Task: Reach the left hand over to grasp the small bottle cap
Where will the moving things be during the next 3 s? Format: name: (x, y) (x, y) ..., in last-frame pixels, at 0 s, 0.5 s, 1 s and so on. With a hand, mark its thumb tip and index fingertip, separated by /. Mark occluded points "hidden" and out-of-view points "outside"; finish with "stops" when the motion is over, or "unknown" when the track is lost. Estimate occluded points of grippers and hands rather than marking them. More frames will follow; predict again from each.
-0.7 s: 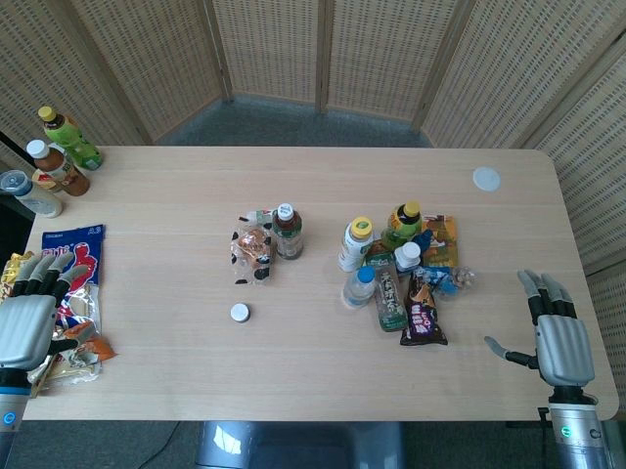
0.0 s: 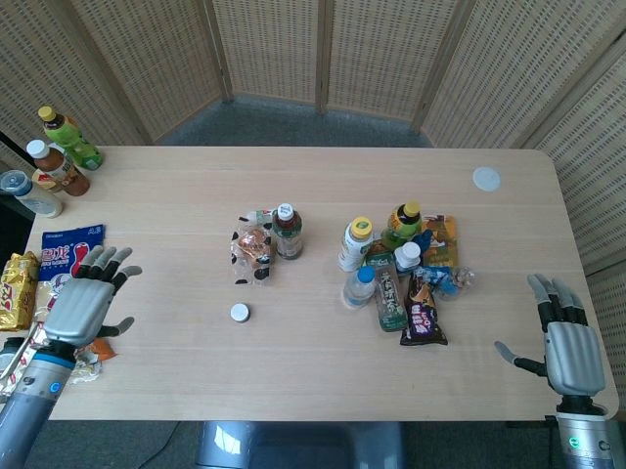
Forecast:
left robot hand: (132, 320)/(140, 270) (206, 314)/(220, 274) (229, 322)/(246, 287) (237, 327)/(248, 296) (238, 324)/(247, 300) (235, 321)/(245, 299) (236, 319)/(246, 297)
right robot hand: (496, 343)/(530, 277) (517, 350)/(559, 284) (529, 354)/(574, 289) (537, 356)/(585, 292) (541, 357)/(590, 294) stops

